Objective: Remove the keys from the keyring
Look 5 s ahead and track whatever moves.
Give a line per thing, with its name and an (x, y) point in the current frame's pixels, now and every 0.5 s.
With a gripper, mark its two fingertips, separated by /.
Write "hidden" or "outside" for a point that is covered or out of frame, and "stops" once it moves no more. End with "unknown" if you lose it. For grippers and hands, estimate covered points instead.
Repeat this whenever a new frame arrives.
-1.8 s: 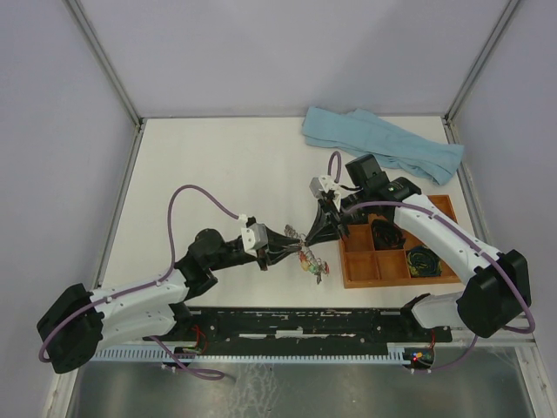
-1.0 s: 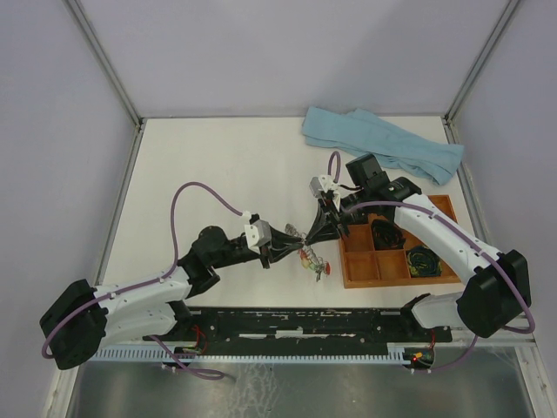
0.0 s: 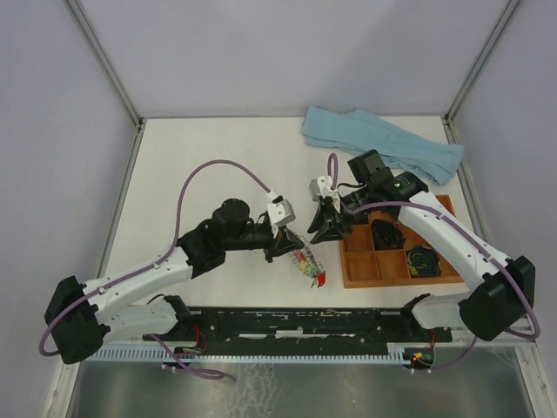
robot's left gripper: (303, 245)/(303, 245) (297, 238)/(297, 238) (294, 237)/(294, 237) (295, 237)/(295, 237) (298, 237)/(298, 237) (298, 237)/(299, 238) (280, 237)/(285, 249) (294, 234)/(296, 241) (299, 241)/(300, 247) stops
robot's right gripper: (311, 242)/(308, 232) (311, 240)/(307, 227) (302, 235)/(300, 226) (303, 243)/(299, 235) (300, 239)/(299, 234) (301, 237)/(301, 237) (304, 241)/(304, 241) stops

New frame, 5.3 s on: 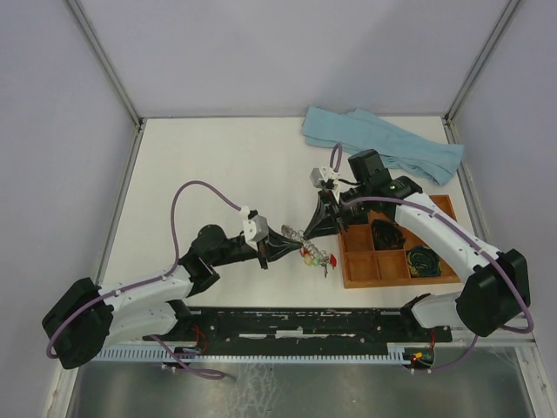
robot's left gripper: (301, 245)/(301, 245) (289, 241)/(293, 252) (293, 236)/(295, 244) (291, 228)/(293, 231) (300, 235)/(301, 239) (301, 237)/(302, 241) (300, 239)/(302, 244) (299, 240)/(300, 246) (301, 242)/(302, 248) stops

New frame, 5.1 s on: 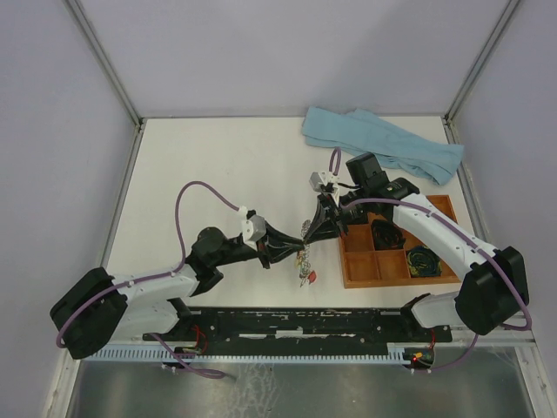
large keyring with tagged keys: (305, 253) (305, 253) (303, 243) (301, 240) (298, 243) (299, 246) (302, 247) (302, 248) (302, 248) (304, 249) (305, 253)
key with red tag: (300, 253) (300, 253) (297, 242) (294, 236) (290, 239) (291, 239) (293, 240) (295, 243) (298, 248) (300, 251) (301, 253)
robot's left gripper: (304, 243)/(304, 245) (304, 244)/(304, 244) (300, 228)/(300, 228) (298, 226)/(298, 226) (296, 228)/(296, 228) (296, 227)/(296, 227) (297, 228)/(297, 228) (290, 227)/(294, 239) (275, 229)/(282, 249) (283, 241)/(286, 251) (292, 245)/(294, 251)
robot's right gripper: (304, 240)/(304, 240) (307, 243)/(305, 237) (314, 240)/(309, 225) (307, 235)/(304, 227) (302, 229)/(301, 222) (300, 228)/(298, 223) (299, 227)/(299, 227) (301, 233)/(301, 233) (304, 237)/(304, 237) stops

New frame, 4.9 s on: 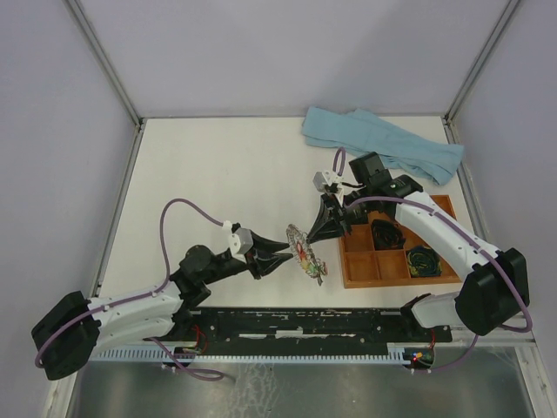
robot's left gripper: (290, 245)/(292, 253) (295, 239)/(297, 244) (299, 240)/(300, 241) (300, 245)/(300, 245) (302, 245)/(302, 245) (298, 239)/(299, 244) (287, 238)/(288, 240) (300, 239)/(301, 241) stops
robot's right gripper: (307, 239)/(307, 239) (307, 240)/(307, 240) (307, 240)/(307, 240) (307, 239)/(307, 239) (304, 233)/(304, 233) (302, 230)/(302, 230) (304, 235)/(304, 235) (305, 237)/(305, 237) (306, 237)/(306, 237) (306, 238)/(306, 238) (316, 241)/(311, 227)

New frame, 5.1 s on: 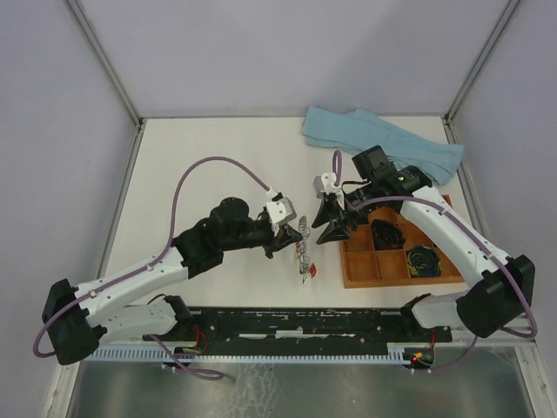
key with red tag: (298, 248) (295, 244) (292, 243) (288, 240) (288, 241) (293, 245) (295, 246) (296, 248) (296, 252) stops
robot's left gripper: (302, 238)/(302, 238) (298, 239)/(298, 239) (296, 233)/(296, 233) (295, 232)/(295, 232) (296, 232)/(296, 232) (289, 230)/(291, 235) (287, 233)/(289, 238) (295, 237)/(296, 239) (297, 240)/(297, 242) (298, 243)/(298, 243) (297, 246)/(297, 246)
robot's right gripper: (317, 242)/(313, 227) (310, 238)/(307, 227) (304, 236)/(302, 227) (300, 232)/(298, 225) (298, 233)/(298, 233) (300, 236)/(300, 236) (302, 239)/(302, 239) stops

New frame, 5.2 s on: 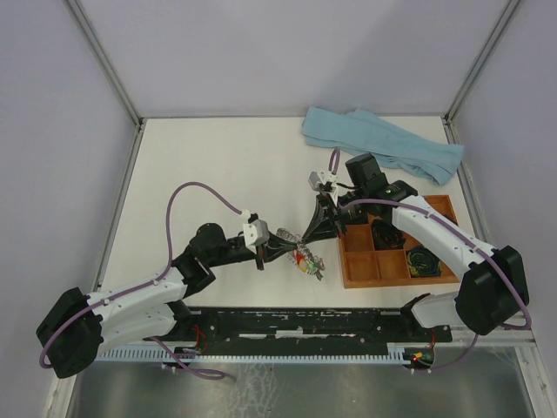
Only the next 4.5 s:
large keyring with tagged keys: (301, 253) (303, 248) (304, 244) (305, 242) (305, 242) (305, 240) (306, 239) stops
key with red tag: (298, 255) (259, 228) (221, 200) (205, 176) (203, 168) stops
robot's left gripper: (297, 246)/(297, 246) (281, 241)/(281, 241) (218, 197)/(218, 197) (197, 166)/(197, 166) (190, 166)/(194, 158) (209, 183)/(214, 178) (253, 225)/(256, 231) (273, 242)/(277, 250) (267, 233)/(274, 246) (285, 241)/(290, 256)
robot's right gripper: (302, 240)/(302, 240) (306, 233)/(306, 233) (309, 229)/(309, 229) (309, 229)/(309, 229) (309, 229)/(309, 229) (309, 229)/(309, 229) (311, 226)/(311, 226) stops

